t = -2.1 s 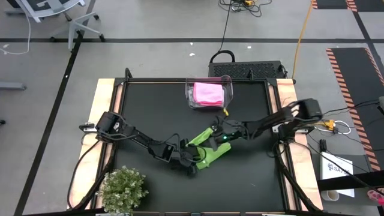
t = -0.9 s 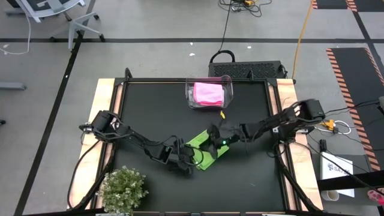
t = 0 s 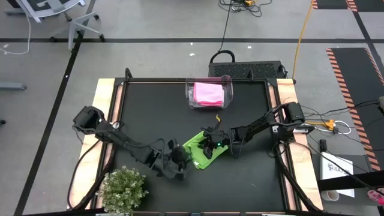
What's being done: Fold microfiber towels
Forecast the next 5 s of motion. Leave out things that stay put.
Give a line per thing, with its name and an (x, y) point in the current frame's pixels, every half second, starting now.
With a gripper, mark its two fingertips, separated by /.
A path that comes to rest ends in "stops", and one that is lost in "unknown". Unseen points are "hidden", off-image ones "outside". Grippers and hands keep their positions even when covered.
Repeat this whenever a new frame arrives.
robot's left gripper: (192, 157)/(193, 161) (199, 158)/(199, 159) (197, 164)/(197, 165) (196, 165)/(197, 165) (194, 167)/(194, 168) (195, 166)/(195, 166) (195, 166)/(195, 166) (196, 165)/(196, 165) stops
robot's right gripper: (198, 147)/(199, 144) (197, 146)/(198, 144) (194, 143)/(194, 140) (197, 141)/(197, 141) (197, 137)/(197, 137) (204, 154)/(204, 154) (205, 151)/(205, 151) (224, 140)/(224, 139) (223, 146)/(225, 141) (215, 145)/(218, 139) (215, 144)/(217, 138)

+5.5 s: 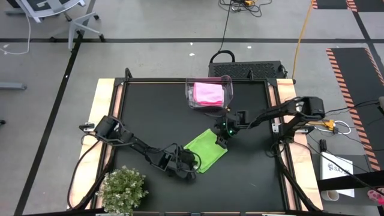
green microfiber towel: (205, 151) (204, 150) (204, 150) (204, 150) (204, 150) (204, 150) (204, 149) (205, 143) (206, 137) (207, 129) (207, 116)
robot's left gripper: (197, 163)/(197, 163) (197, 163)/(197, 164) (197, 163)/(197, 163) (190, 152)/(190, 152) (188, 143)/(191, 147) (186, 145)/(189, 149) (187, 145)/(190, 149) (188, 151)/(191, 153) (194, 145)/(194, 145) (203, 117)/(203, 117) (200, 85)/(200, 85)
robot's right gripper: (215, 143)/(218, 138) (209, 145)/(211, 139) (211, 141)/(211, 141) (211, 141)/(211, 141) (211, 141)/(211, 141) (211, 141)/(211, 141) (211, 141)/(211, 141) (210, 141)/(210, 141) (209, 135)/(209, 135) (209, 120)/(209, 120) (212, 87)/(212, 87)

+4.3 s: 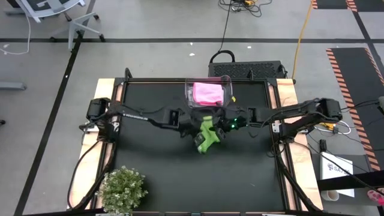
green microfiber towel: (207, 134) (207, 121) (207, 108) (208, 95) (208, 94) (208, 93) (209, 92) (209, 92) (211, 92) stops
robot's left gripper: (201, 133)/(201, 133) (203, 94)/(203, 94) (199, 81)/(199, 81) (200, 88)/(200, 88) (201, 85)/(201, 85) (198, 82)/(198, 82) (199, 85)/(199, 86) (198, 77)/(200, 81) (198, 79)/(201, 84) (196, 100)/(198, 105) (203, 88)/(205, 92)
robot's right gripper: (209, 130)/(209, 130) (210, 98)/(210, 98) (210, 87)/(210, 87) (217, 94)/(217, 94) (222, 93)/(222, 93) (221, 88)/(221, 88) (220, 92)/(220, 92) (219, 94)/(221, 91) (221, 86)/(224, 83) (218, 97)/(219, 94) (216, 88)/(217, 85)

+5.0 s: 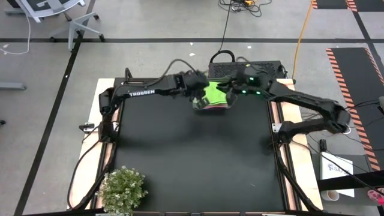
green microfiber towel: (213, 93) (212, 94) (203, 96) (203, 96) (203, 95) (202, 95) (203, 95) (206, 97) (208, 99) stops
clear plastic container: (214, 94) (213, 94) (207, 96) (206, 96) (206, 96) (206, 96) (206, 96) (209, 97) (211, 99) stops
pink microfiber towel: (213, 95) (212, 95) (206, 98) (205, 98) (205, 98) (205, 98) (205, 98) (207, 100) (210, 102) stops
robot's left gripper: (203, 88)/(205, 92) (209, 89)/(209, 89) (198, 101)/(198, 101) (196, 98)/(196, 98) (178, 96)/(178, 96) (178, 97)/(178, 97) (178, 97)/(178, 97) (178, 97)/(178, 97) (178, 97)/(178, 97) (191, 95)/(191, 96) (172, 91)/(172, 91)
robot's right gripper: (216, 88)/(217, 85) (237, 82)/(237, 82) (234, 85)/(234, 85) (219, 101)/(219, 101) (214, 98)/(214, 98) (215, 98)/(215, 98) (217, 97)/(217, 97) (220, 104)/(220, 104) (219, 105)/(219, 105) (223, 95)/(223, 95) (243, 90)/(243, 90)

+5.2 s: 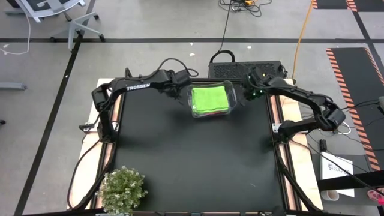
green microfiber towel: (210, 100) (207, 100) (204, 102) (203, 109) (205, 121) (204, 127) stops
clear plastic container: (212, 100) (209, 100) (206, 102) (205, 109) (206, 121) (205, 126) stops
pink microfiber towel: (211, 102) (207, 102) (205, 104) (204, 112) (205, 123) (204, 129) (203, 129) (204, 129) hidden hidden hidden
robot's left gripper: (175, 93)/(175, 93) (179, 98)/(179, 98) (182, 107)/(182, 107) (182, 109)/(182, 109) (182, 122)/(182, 122) (182, 134)/(182, 134) (180, 131)/(180, 131) (179, 128)/(180, 128) (179, 128)/(180, 128) (175, 129)/(175, 130) (158, 126)/(158, 126)
robot's right gripper: (243, 95)/(243, 95) (233, 101)/(233, 101) (226, 108)/(226, 108) (225, 112)/(225, 112) (225, 130)/(225, 130) (225, 131)/(225, 131) (225, 135)/(225, 135) (229, 131)/(229, 131) (229, 134)/(231, 133) (240, 127)/(242, 125) (248, 116)/(248, 116)

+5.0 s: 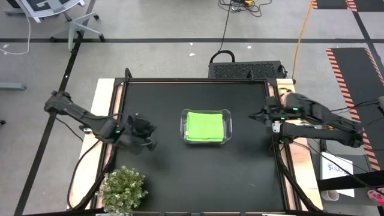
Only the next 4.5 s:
robot's left gripper: (158, 126)/(158, 126) (158, 123)/(158, 123) (162, 118)/(162, 118) (155, 120)/(155, 120) (155, 125)/(156, 126) (155, 126)/(155, 126) (151, 121)/(151, 121) (148, 118)/(148, 119) (150, 120)/(150, 121) (150, 120)/(150, 121)
robot's right gripper: (248, 116)/(248, 116) (252, 118)/(252, 118) (254, 117)/(254, 117) (242, 118)/(242, 118) (241, 120)/(241, 120) (241, 120)/(241, 120) (240, 126)/(240, 126) (242, 135)/(242, 135) stops

